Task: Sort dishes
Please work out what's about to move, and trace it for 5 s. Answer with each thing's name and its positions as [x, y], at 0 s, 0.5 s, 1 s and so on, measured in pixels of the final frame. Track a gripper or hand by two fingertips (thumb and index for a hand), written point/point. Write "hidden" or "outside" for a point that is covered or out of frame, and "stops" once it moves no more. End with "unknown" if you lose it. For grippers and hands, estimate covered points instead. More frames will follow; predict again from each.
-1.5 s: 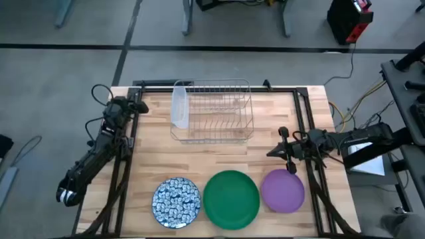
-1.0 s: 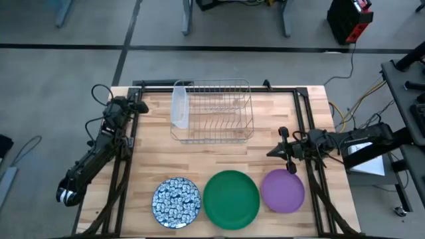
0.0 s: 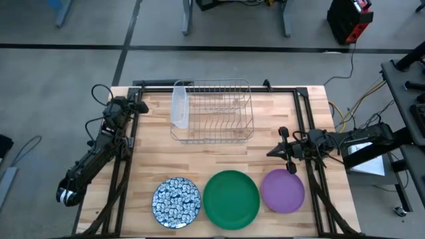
left gripper: [141, 91]/[143, 92] [141, 91]/[143, 92] [141, 91]/[143, 92] [141, 91]/[143, 92] [141, 91]/[143, 92] [145, 96]/[146, 96] [150, 101]/[151, 102] [154, 107]/[155, 108] [155, 107]/[157, 108] stops

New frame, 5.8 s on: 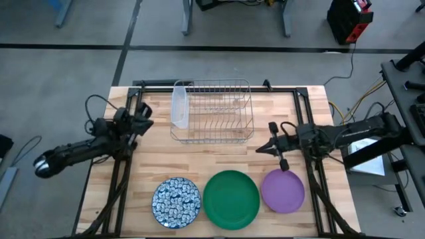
left gripper: [153, 121]/[153, 123] [150, 123]/[151, 125] [156, 123]/[157, 125] [159, 117]/[160, 118] [162, 110]/[162, 112] [166, 109]/[166, 110] [170, 109]/[170, 111] [176, 115]/[177, 117] [186, 122]/[187, 123] [187, 125]/[187, 126] [187, 128]/[187, 130]
right gripper: [256, 150]/[256, 152] [248, 153]/[249, 155] [247, 150]/[248, 152] [247, 151]/[247, 153] [248, 152]/[248, 154] [248, 152]/[249, 154] [248, 151]/[249, 153] [248, 148]/[248, 150] [253, 156]/[254, 161] [250, 167]/[253, 175] [248, 174]/[253, 182]

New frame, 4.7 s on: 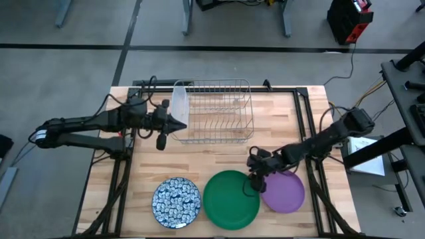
green plate: [231, 200] [231, 200] [233, 201] [234, 186] [237, 135] [235, 93] [240, 96] [242, 98] [242, 99] [245, 100] [247, 100]
left gripper: [187, 125]/[187, 127] [187, 129]/[187, 131] [188, 127]/[188, 129] [187, 118]/[187, 120] [181, 108]/[181, 110] [180, 112]/[180, 113] [180, 113]/[180, 114] [181, 114]/[181, 116] [183, 114]/[183, 116] stops
right gripper: [248, 172]/[252, 181] [247, 175]/[253, 183] [248, 177]/[250, 181] [245, 158]/[247, 161] [253, 109]/[254, 112] [238, 77]/[239, 80] [240, 86]/[241, 88] [240, 91]/[241, 93] [240, 91]/[242, 93] [245, 91]/[247, 93] [246, 90]/[248, 92]
human hand: outside outside outside outside outside outside [280, 216]/[272, 236] [274, 214]/[268, 232] [272, 211]/[268, 228] [283, 214]/[279, 229] [292, 214]/[285, 228]

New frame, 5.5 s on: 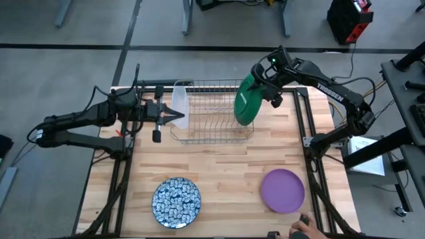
green plate: [249, 100] [251, 103] [252, 107] [241, 101] [232, 102] [223, 104] [214, 106] [214, 106] [214, 106] [215, 104] [217, 100]
left gripper: [185, 115]/[185, 116] [185, 116]/[185, 117] [185, 116]/[185, 118] [185, 114]/[185, 116] [185, 107]/[185, 109] [186, 100]/[186, 102] [187, 93]/[187, 95] [183, 94]/[183, 96] [179, 94]/[179, 96] [181, 94]/[181, 96] [178, 84]/[178, 86]
right gripper: [247, 89]/[249, 91] [252, 88]/[254, 90] [254, 87]/[256, 89] [243, 72]/[248, 84] [237, 80]/[240, 93] [231, 87]/[232, 102] [224, 95]/[224, 110] [222, 104]/[223, 117] [220, 113]/[221, 123] [221, 117]/[222, 123] [220, 114]/[221, 118]
human hand: [302, 214]/[292, 226] [314, 228]/[309, 236] [317, 233]/[311, 237] [307, 218]/[293, 229] outside outside outside outside outside outside outside

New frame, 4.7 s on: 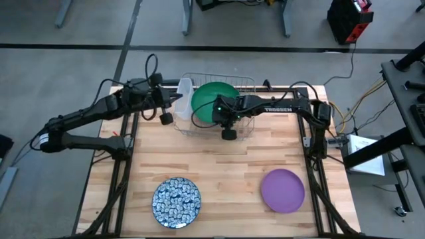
green plate: [216, 103] [217, 98] [212, 89] [230, 86] [240, 87] [243, 88] [250, 88] [256, 88] [254, 89] [245, 94] [231, 102]
left gripper: [183, 94]/[183, 96] [175, 76]/[175, 78] [176, 108]/[176, 110] [183, 119]/[183, 121] [184, 119]/[184, 121] [183, 123]/[183, 125] [184, 126]/[183, 127] [187, 127]/[187, 129] [190, 127]/[189, 129] stops
right gripper: [221, 118]/[222, 123] [219, 111]/[220, 114] [224, 108]/[224, 110] [238, 105]/[240, 106] [241, 101]/[243, 102] [243, 99]/[245, 101] [248, 99]/[250, 99] [253, 99]/[255, 99] [252, 99]/[254, 99] [249, 101]/[250, 103] [247, 106]/[245, 111]

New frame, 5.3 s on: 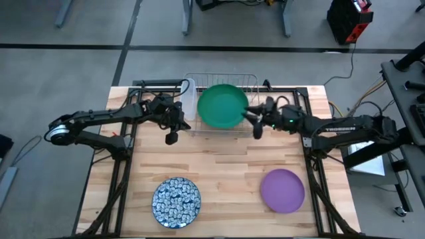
green plate: [222, 106] [222, 108] [222, 108] [222, 108] [222, 108] [222, 106] [221, 104] [220, 101] [217, 96] [214, 91] [212, 88]
left gripper: [191, 127]/[191, 129] [192, 126]/[191, 128] [192, 126]/[191, 128] [192, 126]/[191, 128] [192, 126]/[191, 128] [192, 125]/[191, 127] [192, 123]/[191, 125] [190, 120]/[190, 122] [183, 114]/[182, 116] [175, 108]/[175, 110] [170, 105]/[170, 106]
right gripper: [245, 108]/[242, 115] [240, 106]/[239, 117] [242, 82]/[244, 94] [239, 83]/[242, 93] [236, 84]/[240, 93] [234, 83]/[238, 90] [233, 81]/[235, 86] [230, 79]/[232, 82] [223, 76]/[225, 79] [216, 74]/[218, 77] [212, 73]/[213, 76]

